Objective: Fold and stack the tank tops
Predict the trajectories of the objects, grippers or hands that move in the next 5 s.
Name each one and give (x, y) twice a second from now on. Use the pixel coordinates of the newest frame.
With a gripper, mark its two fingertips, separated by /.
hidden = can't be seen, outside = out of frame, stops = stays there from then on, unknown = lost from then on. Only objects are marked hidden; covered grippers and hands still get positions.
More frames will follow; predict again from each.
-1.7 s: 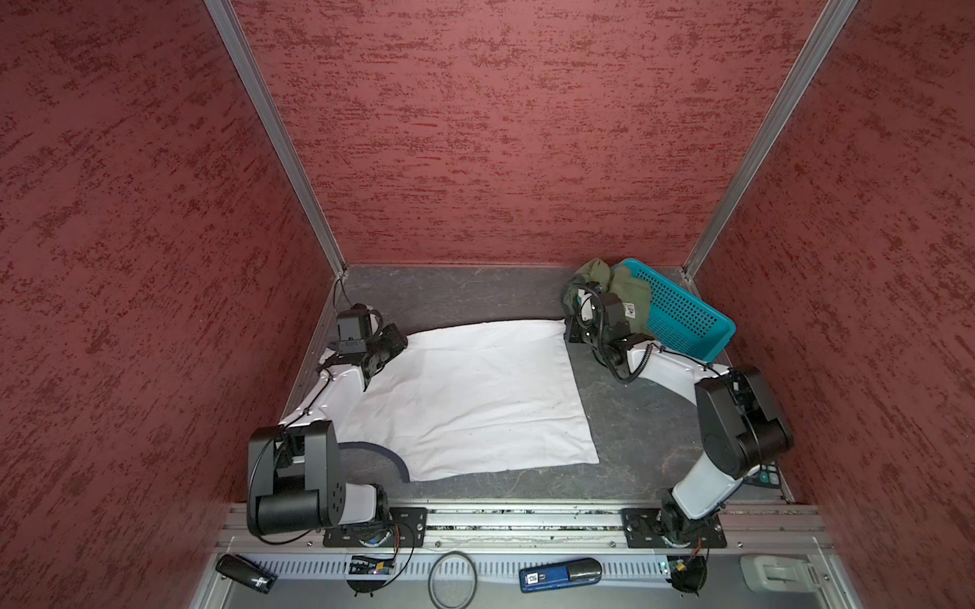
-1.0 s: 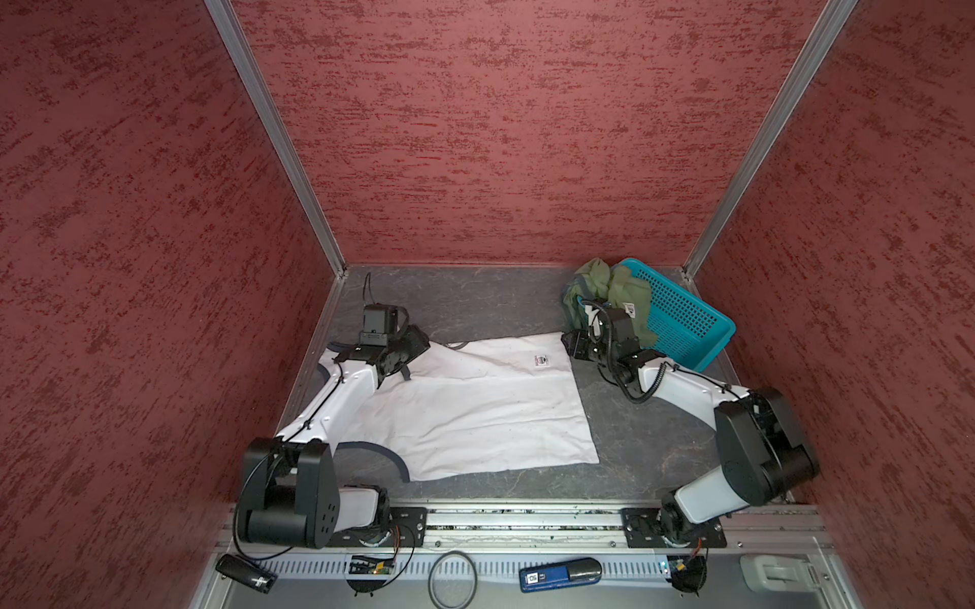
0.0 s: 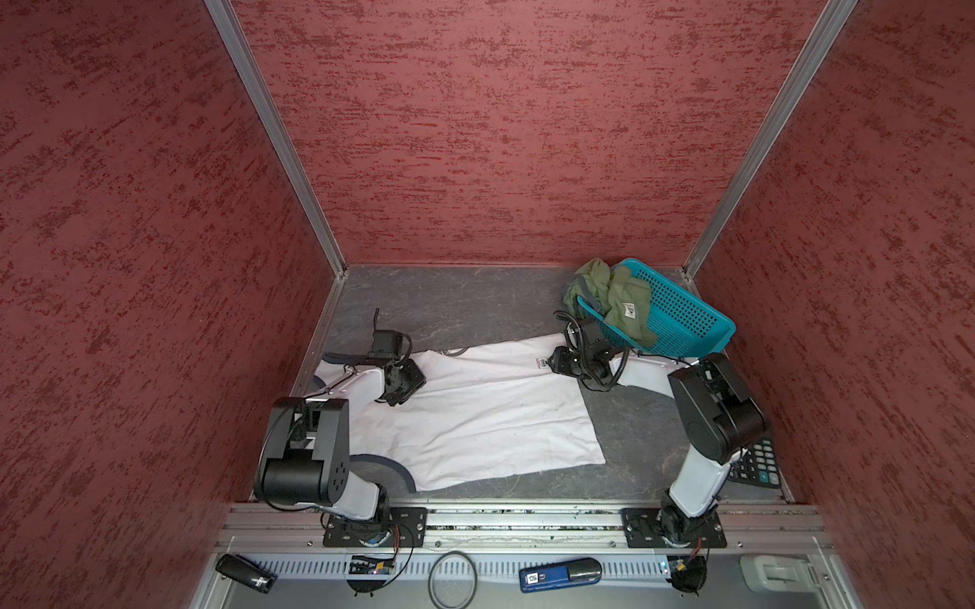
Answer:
white tank top with dark trim: (469, 413) (491, 410) (497, 410) (497, 410) (497, 410) (493, 404) stops
robot's left gripper: (412, 391)/(422, 382) (433, 371)/(446, 362) (374, 333)/(388, 316) (373, 344)/(387, 328) (377, 343)/(382, 338) (371, 324)/(372, 323) (373, 349)/(374, 348) (368, 356)/(372, 346) (357, 356)/(367, 337) (384, 352)/(390, 341) (375, 351)/(379, 343)
robot's right gripper: (550, 362)/(563, 365) (581, 368)/(595, 373) (585, 369)/(599, 374) (583, 369)/(597, 374) (583, 369)/(597, 374) (585, 368)/(600, 374) (586, 369)/(601, 374) (584, 363)/(600, 368) (526, 358)/(542, 358) (483, 375)/(498, 372) (488, 369)/(504, 368)

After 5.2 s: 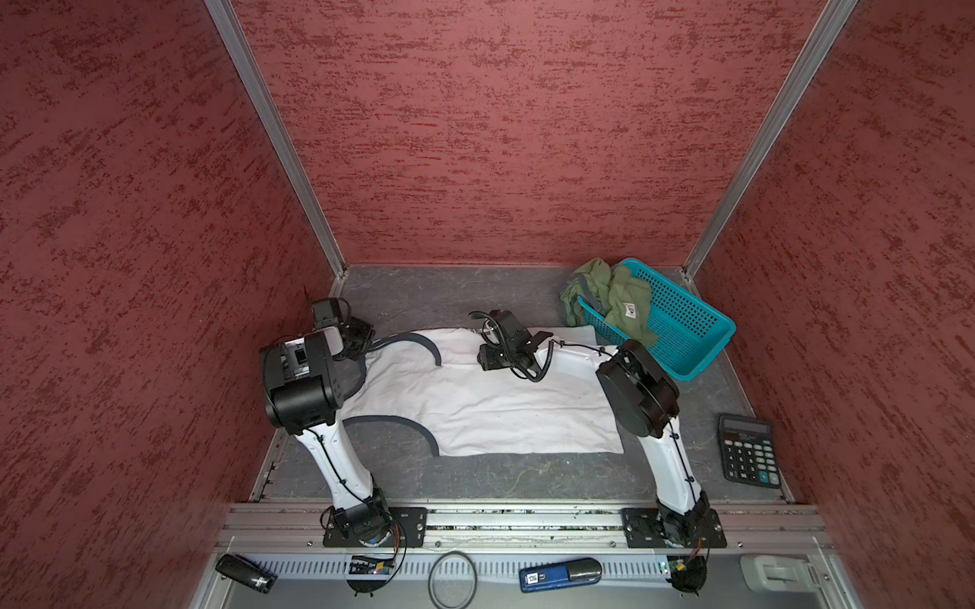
white tank top with dark trim: (487, 391) (487, 388) (486, 385) (481, 371) (478, 362) (478, 362) (478, 362) (477, 361) (475, 359) (477, 352) (478, 347)
robot's left gripper: (371, 340)/(375, 332) (364, 325)/(375, 305) (432, 364)/(448, 348) (433, 360)/(448, 344) (420, 337)/(443, 318) (412, 435)/(438, 418) (419, 427)/(433, 414) (426, 419)/(430, 416) (430, 392)/(431, 391) (434, 356)/(435, 354) (436, 349)/(437, 348)
robot's right gripper: (481, 358)/(496, 356) (494, 352)/(512, 350) (544, 387)/(562, 387) (543, 378)/(562, 378) (550, 361)/(570, 361) (584, 411)/(607, 416) (587, 424)/(608, 431) (589, 417)/(598, 420) (589, 404)/(590, 404) (594, 373)/(594, 373) (591, 358)/(591, 358)

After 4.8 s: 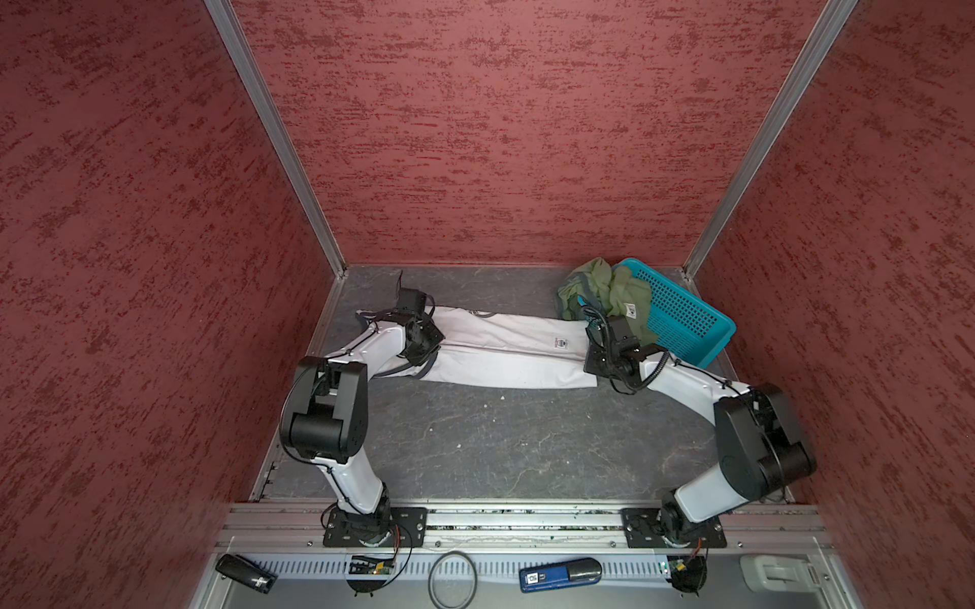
white tank top with dark trim: (478, 349) (477, 345) (477, 344) (477, 344) (477, 344) (479, 378) stops
robot's left gripper: (435, 350)/(437, 348) (435, 347)/(436, 346) (424, 343)/(437, 333) (449, 350)/(458, 344) (446, 353)/(456, 346) (451, 388)/(463, 381) (456, 378)/(466, 371) (451, 372)/(465, 363) (378, 416)/(392, 394) (360, 427)/(365, 409) (356, 391)/(357, 390)
robot's right gripper: (594, 363)/(594, 363) (588, 356)/(593, 357) (582, 349)/(600, 353) (559, 363)/(576, 365) (564, 364)/(581, 366) (577, 379)/(596, 382) (566, 370)/(583, 373) (581, 365)/(598, 369) stops

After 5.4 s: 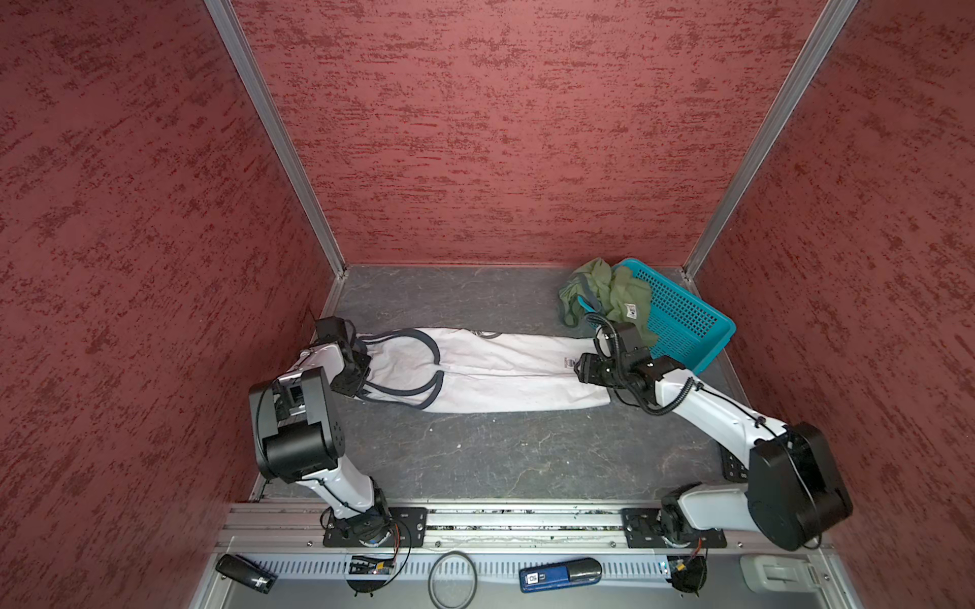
robot's left gripper: (362, 383)/(363, 379) (356, 382)/(363, 371) (355, 366)/(369, 345) (350, 394)/(354, 382) (353, 384)/(356, 378) (355, 374)/(359, 368) (357, 364)/(364, 356) (364, 339)/(375, 332) (381, 316)/(404, 305) (392, 352)/(409, 342) (409, 331)/(423, 325)
robot's right gripper: (574, 369)/(594, 372) (570, 370)/(589, 373) (569, 371)/(589, 374) (567, 371)/(587, 374) (569, 373)/(589, 376) (567, 376)/(588, 378) (558, 392)/(579, 393) (543, 424)/(564, 424) (545, 376)/(568, 376) (548, 392)/(571, 390) (522, 428)/(545, 424)

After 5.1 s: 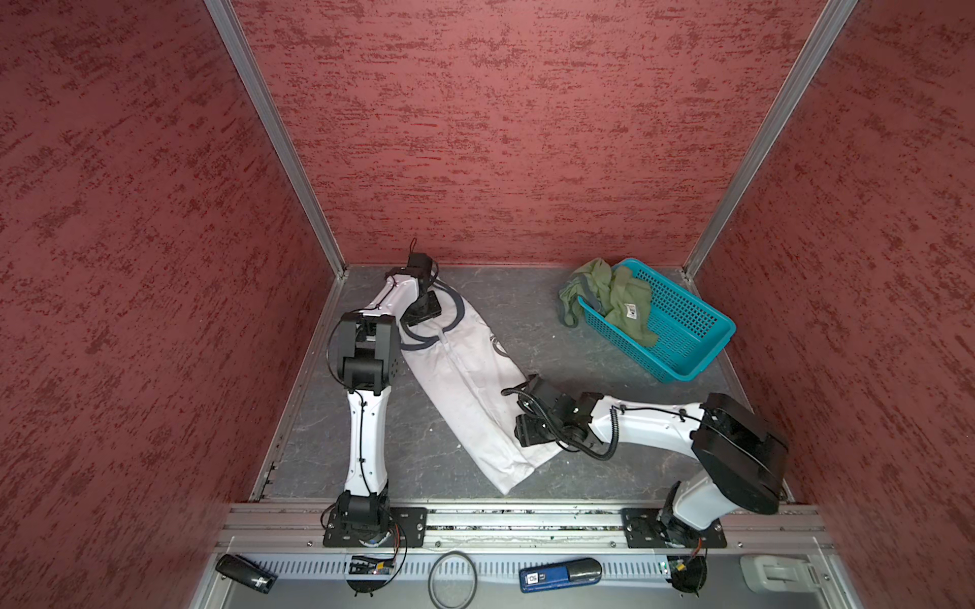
robot's left gripper: (417, 322)/(433, 316) (422, 323)/(440, 316) (431, 339)/(442, 334) (439, 339)/(441, 338) (444, 326)/(446, 325) (455, 322)/(456, 321) (458, 324)/(475, 318) (448, 352)/(472, 341) (457, 397)/(476, 389) (460, 374)/(480, 369) (443, 398)/(471, 388)
robot's right gripper: (516, 435)/(538, 431) (513, 431)/(535, 428) (517, 435)/(540, 431) (517, 434)/(540, 431) (518, 435)/(541, 431) (519, 435)/(542, 432) (526, 428)/(550, 424) (545, 406)/(567, 407) (540, 426)/(549, 426) (539, 443)/(539, 443) (532, 446)/(540, 447)

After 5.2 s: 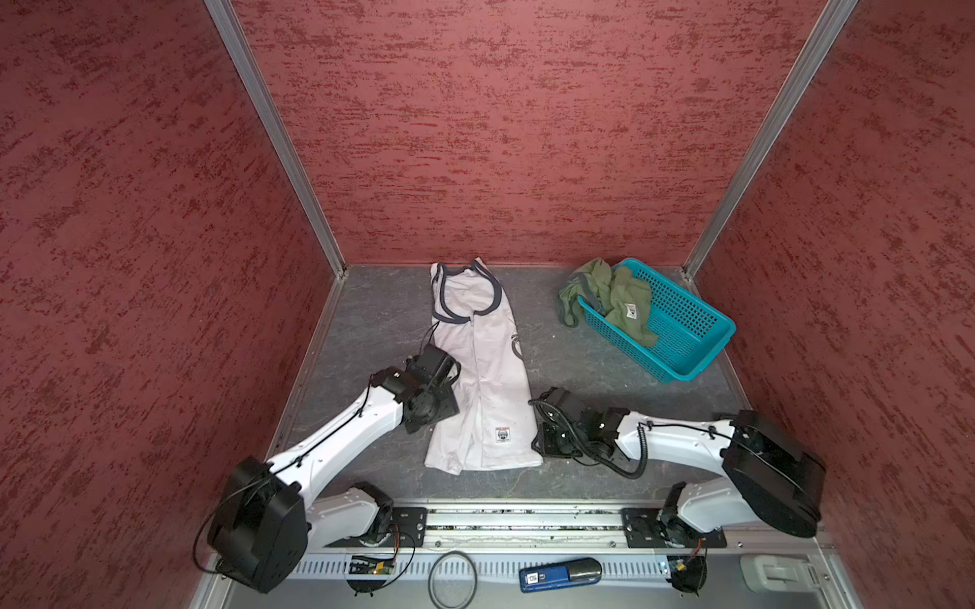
white tank top with dark trim: (481, 371) (481, 371) (481, 371) (481, 371) (481, 371) (481, 371) (481, 371) (481, 370) (481, 355) (481, 334) (481, 330)
robot's left gripper: (424, 419)/(452, 408) (435, 472)/(458, 469) (459, 467)/(462, 466) (476, 464)/(492, 464) (451, 461)/(482, 455) (425, 485)/(447, 476) (449, 480)/(462, 474) (449, 470)/(449, 470) (461, 409)/(462, 409) (456, 323)/(457, 322) (438, 325)/(458, 313)
robot's right gripper: (532, 449)/(540, 449) (530, 451)/(539, 451) (532, 452)/(540, 452) (532, 452)/(540, 452) (532, 452)/(540, 452) (531, 453)/(539, 454) (530, 454)/(538, 454) (540, 457)/(540, 457) (523, 406)/(523, 406) (511, 318)/(511, 318) (502, 310)/(518, 311)

